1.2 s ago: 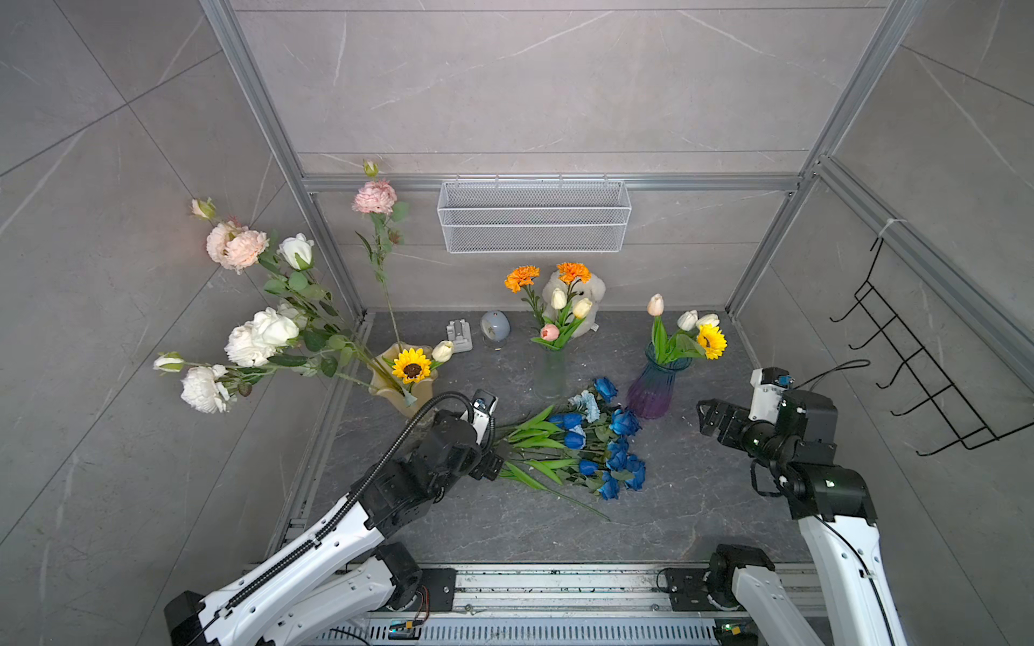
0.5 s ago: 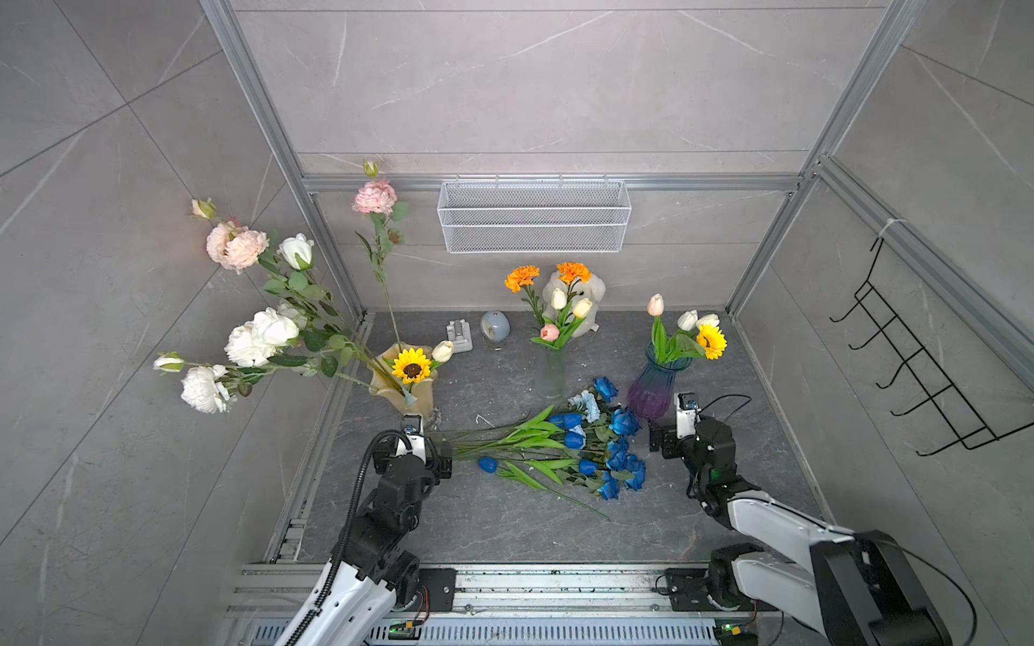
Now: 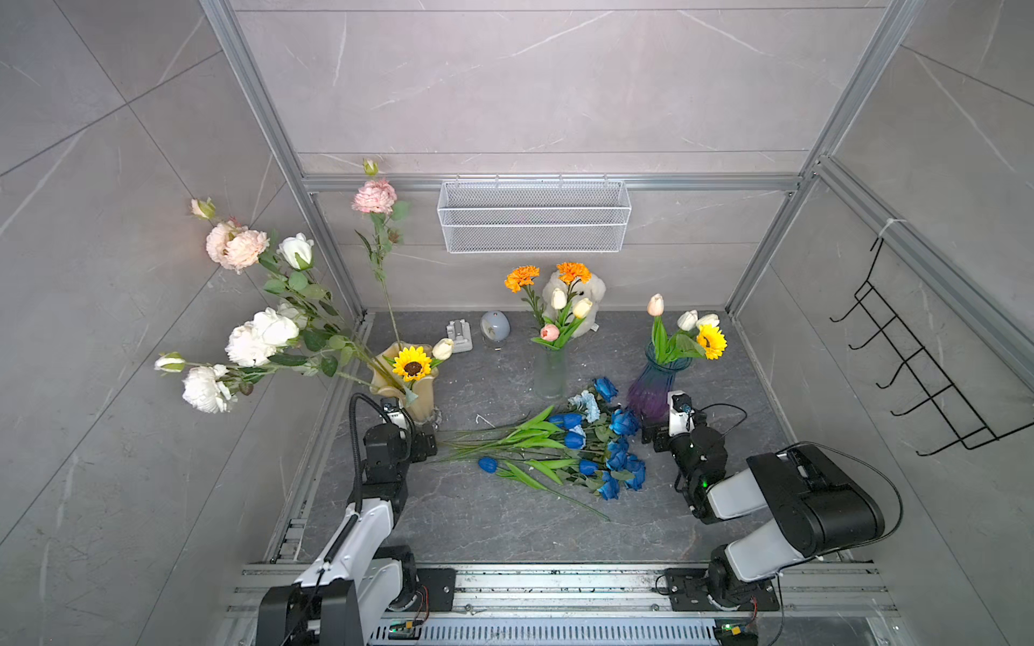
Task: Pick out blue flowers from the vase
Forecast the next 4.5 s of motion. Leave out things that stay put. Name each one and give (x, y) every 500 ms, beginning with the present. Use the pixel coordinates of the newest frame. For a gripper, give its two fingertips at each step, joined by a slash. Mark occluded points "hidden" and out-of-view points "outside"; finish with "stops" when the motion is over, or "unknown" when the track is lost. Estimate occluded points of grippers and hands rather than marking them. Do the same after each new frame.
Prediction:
yellow vase with mixed flowers: (407, 386) (413, 371) stops
robot's left gripper: (388, 431)/(428, 426) (398, 416)/(436, 414) (401, 410)/(438, 409) stops

